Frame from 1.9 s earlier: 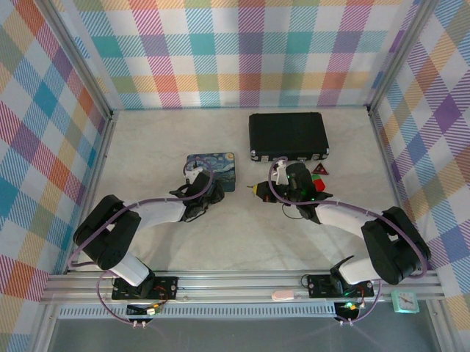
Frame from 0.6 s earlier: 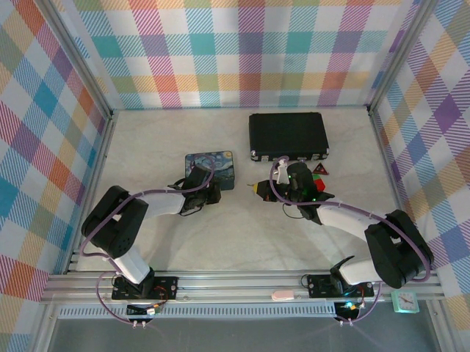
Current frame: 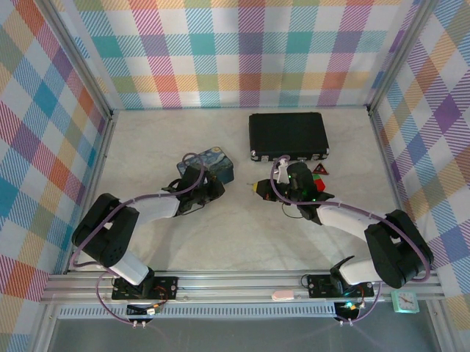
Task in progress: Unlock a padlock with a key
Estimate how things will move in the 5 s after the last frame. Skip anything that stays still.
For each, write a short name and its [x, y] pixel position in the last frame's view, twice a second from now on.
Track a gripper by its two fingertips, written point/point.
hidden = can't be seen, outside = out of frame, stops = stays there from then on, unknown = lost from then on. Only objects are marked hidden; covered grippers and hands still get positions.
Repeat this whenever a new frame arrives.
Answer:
small silver key: [251, 184] [241, 187] [233, 189] [228, 187] [228, 186] [228, 186] [228, 186] [225, 183] stops
robot's left gripper: [219, 188]/[222, 187] [220, 180]/[221, 178] [221, 179]/[222, 177] [221, 179]/[222, 178] [221, 179]/[221, 177] [220, 178]/[221, 177] [220, 178]/[221, 177] [219, 177]/[220, 176] stops
robot's right gripper: [255, 184]/[256, 184] [242, 192]/[242, 193] [237, 188]/[237, 188] [231, 186]/[231, 186] [231, 185]/[231, 185] [230, 185]/[231, 185] [231, 185]/[231, 185] [227, 183]/[228, 183] stops

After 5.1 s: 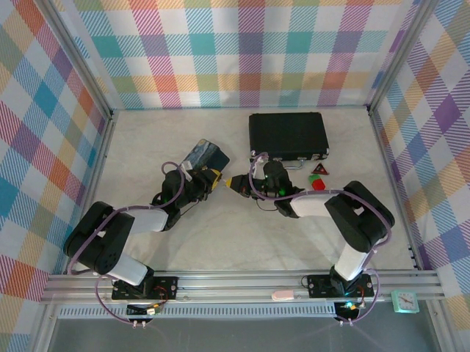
robot's right gripper: [227, 180]/[227, 181] [225, 182]/[225, 182] [227, 183]/[227, 183] [229, 185]/[229, 185] [227, 186]/[227, 187] [224, 186]/[224, 186] [223, 186]/[223, 187] [220, 185]/[221, 185] [218, 186]/[218, 186] [220, 187]/[220, 187] [222, 189]/[222, 189]

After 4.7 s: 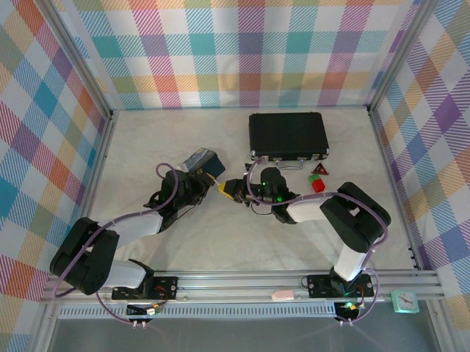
small silver key: [219, 185] [220, 190] [221, 191] [220, 191] [219, 191] [219, 191] [220, 191] [220, 190] [221, 191] [225, 195] [225, 195]
robot's right gripper: [219, 185]/[219, 185] [224, 192]/[224, 192] [223, 194]/[223, 194] [221, 192]/[221, 193] [220, 192]/[220, 192] [221, 192]/[221, 192] [221, 193]/[222, 193] [222, 192]/[222, 192] [222, 192]/[222, 192] [227, 198]/[227, 198] [226, 193]/[226, 193]

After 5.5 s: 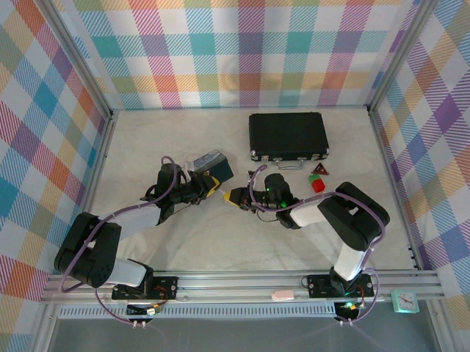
blue painted tin box: [209, 169] [209, 169] [209, 167] [212, 165] [213, 164] [210, 165] [209, 170] [211, 167] [213, 165] [213, 163] [212, 160]
small black padlock: [213, 183] [212, 182] [210, 180] [210, 179] [211, 176] [211, 176] [214, 181] [216, 179] [217, 178] [217, 175] [216, 172]
small silver key: [222, 192] [221, 191] [219, 189] [218, 186] [218, 183] [219, 182] [222, 187] [223, 185] [224, 183] [224, 180] [223, 178]
robot's left gripper: [216, 183]/[217, 182] [216, 183]/[217, 181] [215, 179]/[216, 177] [216, 178]/[217, 177] [219, 177]/[220, 176] [215, 173]/[216, 172] [217, 180]/[218, 179] [219, 179]/[220, 178] [221, 177]/[222, 176] [222, 175]/[222, 174] [219, 172]/[220, 171]
robot's right gripper: [225, 193]/[226, 194] [223, 192]/[223, 192] [219, 186]/[219, 187] [221, 183]/[221, 183] [222, 180]/[222, 180] [221, 175]/[221, 175] [230, 177]/[233, 182] [225, 181]/[228, 186] [226, 176]/[228, 179] [228, 177]/[228, 177] [225, 174]/[225, 174]

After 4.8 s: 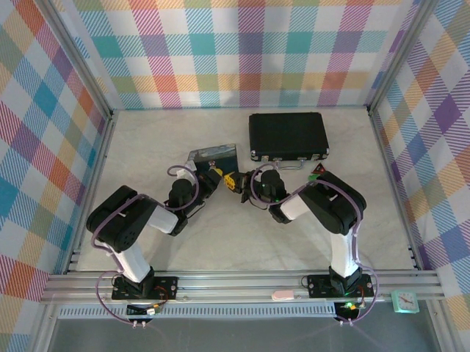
blue painted tin box: [214, 161] [209, 157] [211, 161] [213, 167] [214, 172] [214, 176] [211, 174] [207, 172] [206, 171] stops
small black padlock: [217, 172] [215, 170] [215, 175] [217, 183] [219, 191] [221, 198] [218, 195] [216, 193] hidden hidden hidden
small silver key: [223, 178] [221, 178] [222, 183] [223, 190] [224, 198] [225, 204] [225, 201] [225, 198] hidden hidden hidden
robot's left gripper: [220, 172]/[221, 171] [217, 169]/[218, 169] [218, 175]/[220, 175] [214, 180]/[216, 179] [216, 198]/[218, 197] [203, 194]/[217, 188] [181, 192]/[196, 182] [174, 193]/[189, 182] [158, 193]/[170, 177] [159, 187]/[170, 172] [159, 185]/[169, 170]
robot's right gripper: [226, 173]/[226, 174] [222, 171]/[222, 171] [225, 174]/[224, 179] [231, 178]/[233, 187] [238, 178]/[246, 184] [240, 188]/[251, 191] [225, 173]/[237, 175] [219, 157]/[232, 155] [207, 201]/[220, 189] [212, 203]/[219, 190] [214, 190]/[215, 186]

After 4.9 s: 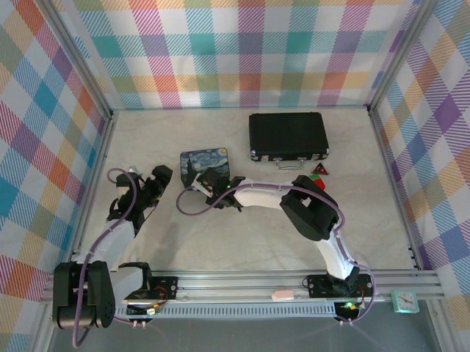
small black padlock: hidden hidden hidden hidden hidden hidden [222, 207] [230, 214] stops
robot's left gripper: [159, 185]/[169, 170] [159, 185]/[170, 170] [173, 176]/[183, 165] [180, 176]/[190, 167] [172, 175]/[185, 164] [154, 177]/[168, 163] [151, 180]/[165, 166] [150, 183]/[164, 168] [143, 186]/[160, 172] [129, 187]/[149, 176] [134, 182]/[156, 175]
robot's right gripper: [215, 192]/[217, 187] [210, 189]/[210, 188] [206, 189]/[206, 188] [205, 188]/[205, 187] [206, 191]/[206, 190] [205, 191]/[205, 191] [229, 206]/[229, 206] [230, 213]/[231, 213] [247, 189]/[260, 184] [317, 169]/[336, 171] [315, 169]/[340, 171]

